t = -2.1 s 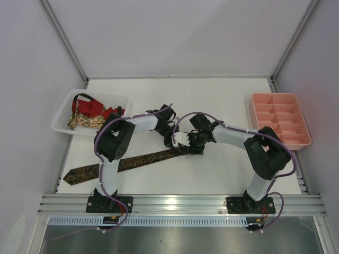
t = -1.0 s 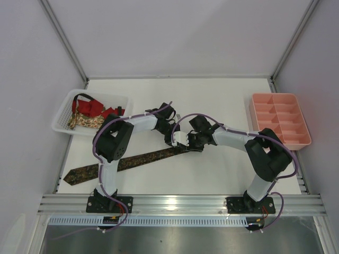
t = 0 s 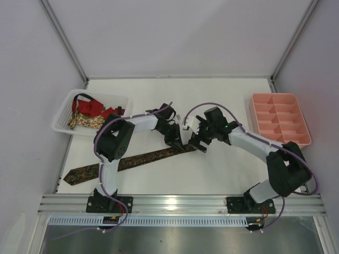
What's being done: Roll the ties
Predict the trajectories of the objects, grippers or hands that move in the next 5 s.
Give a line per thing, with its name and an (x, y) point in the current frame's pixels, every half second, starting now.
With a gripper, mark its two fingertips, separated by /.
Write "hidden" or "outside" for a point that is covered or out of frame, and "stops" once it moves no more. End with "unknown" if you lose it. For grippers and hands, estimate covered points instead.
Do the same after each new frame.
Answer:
dark patterned tie: (126, 164) (126, 163) (126, 163) (126, 163) (126, 163) (128, 162) (135, 161) (135, 161) (132, 161) (131, 161) (130, 162)
robot's left gripper: (183, 149)/(184, 149) (183, 149)/(183, 149) (183, 149)/(183, 149) (183, 149)/(183, 149) (183, 149)/(183, 149) (185, 150)/(185, 150) (196, 154)/(196, 154) (195, 156)/(195, 156) (190, 156)/(190, 156) (182, 153)/(182, 153) (178, 157)/(178, 157)
robot's right gripper: (194, 148)/(199, 131) (195, 121)/(206, 119) (190, 142)/(199, 146) (190, 144)/(194, 146) (191, 146)/(193, 147) (193, 147)/(193, 147) (198, 149)/(198, 149) (193, 152)/(193, 152) (190, 155)/(190, 155) (190, 153)/(190, 153) (186, 151)/(186, 151)

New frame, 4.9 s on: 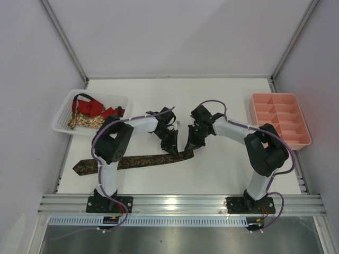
dark patterned tie: (130, 162) (129, 162) (129, 162) (128, 162) (128, 162) (128, 162) (128, 162) (129, 162) (136, 161) (138, 161) (135, 162)
robot's left gripper: (178, 157)/(178, 157) (178, 156)/(178, 156) (177, 156)/(177, 156) (173, 155)/(173, 155) (176, 153)/(176, 153) (178, 156)/(178, 156) (177, 156)/(177, 156) (177, 156)/(177, 156) (188, 156)/(188, 156) (191, 158)/(191, 158) (185, 161)/(185, 161)
robot's right gripper: (187, 151)/(187, 151) (182, 156)/(183, 156) (176, 155)/(183, 157) (177, 155)/(180, 156) (179, 156)/(179, 156) (184, 153)/(186, 154) (184, 154)/(190, 157) (184, 156)/(185, 157) (193, 154)/(194, 154) (191, 157)/(192, 158) (184, 159)/(185, 160)

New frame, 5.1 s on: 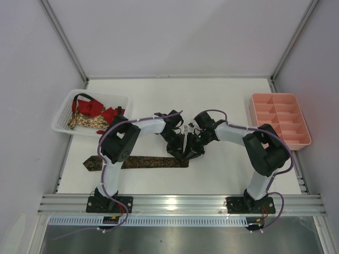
robot's left gripper: (184, 161)/(184, 161) (183, 161)/(183, 161) (185, 161)/(185, 161) (180, 160)/(180, 160) (169, 162)/(169, 162) (168, 162)/(168, 162) (163, 157)/(163, 157) (169, 154)/(169, 154) (169, 162)/(169, 162) (168, 163)/(168, 163) (167, 165)/(167, 165)
robot's right gripper: (183, 160)/(184, 160) (184, 159)/(185, 159) (185, 159)/(186, 159) (181, 159)/(182, 160) (178, 161)/(179, 161) (171, 161)/(177, 162) (169, 161)/(174, 163) (171, 163)/(172, 163) (173, 161)/(174, 162) (175, 162)/(183, 165) (173, 165)/(176, 166)

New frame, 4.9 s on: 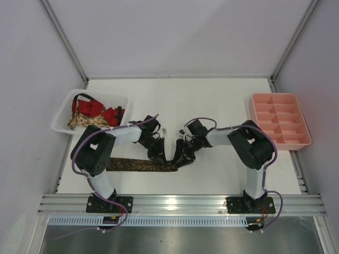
dark patterned tie: (128, 165) (133, 162) (142, 160) (140, 161) (137, 161) (134, 161) (133, 161) (132, 161) stops
robot's left gripper: (166, 165)/(166, 165) (174, 159)/(174, 159) (185, 160)/(185, 160) (181, 162)/(181, 162) (172, 161)/(172, 161) (162, 158)/(162, 158) (161, 158)/(161, 158) (161, 155)/(161, 155) (163, 154)/(163, 154) (165, 154)/(165, 154) (163, 161)/(163, 161)
robot's right gripper: (172, 164)/(177, 166) (181, 158)/(181, 158) (187, 157)/(188, 158) (181, 158)/(182, 159) (175, 160)/(176, 160) (171, 160)/(172, 160) (165, 159)/(171, 161) (164, 160)/(167, 161) (164, 160)/(167, 161) (165, 161)/(165, 161) (164, 158)/(168, 159)

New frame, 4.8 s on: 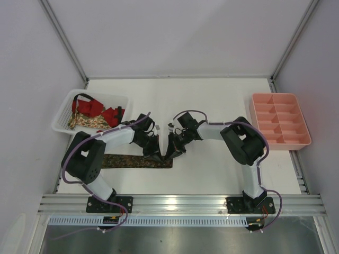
robot's right gripper: (165, 160)/(165, 160) (167, 154)/(176, 147) (165, 164)/(169, 150) (160, 171)/(162, 155) (162, 169)/(164, 153) (165, 170)/(167, 154) (164, 171)/(167, 156) (163, 167)/(164, 159) (163, 171)/(166, 155) (171, 152)/(182, 142) (168, 156)/(177, 158)

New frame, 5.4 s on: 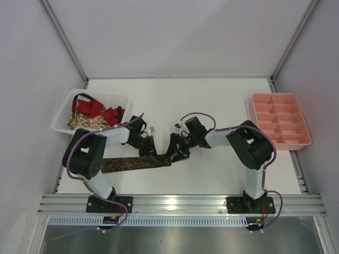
dark patterned tie: (128, 164) (128, 164) (135, 164) (143, 165) (145, 165) (145, 166) (145, 166) (145, 166) (146, 167) (147, 167) (150, 167)
robot's left gripper: (160, 162)/(160, 162) (159, 161)/(159, 161) (162, 155)/(162, 155) (175, 161)/(175, 161) (177, 160)/(177, 160) (180, 160)/(180, 160) (180, 160)/(180, 160) (180, 161)/(180, 161) (179, 161)/(179, 161) (180, 163)/(180, 163) (190, 163)/(190, 163)
robot's right gripper: (165, 159)/(172, 161) (163, 159)/(166, 160) (173, 159)/(175, 160) (184, 162)/(186, 163) (185, 162)/(187, 163) (185, 162)/(187, 163) (186, 161)/(193, 165) (183, 163)/(189, 167) (184, 164)/(186, 166) (186, 164)/(189, 166) (191, 161)/(194, 162)

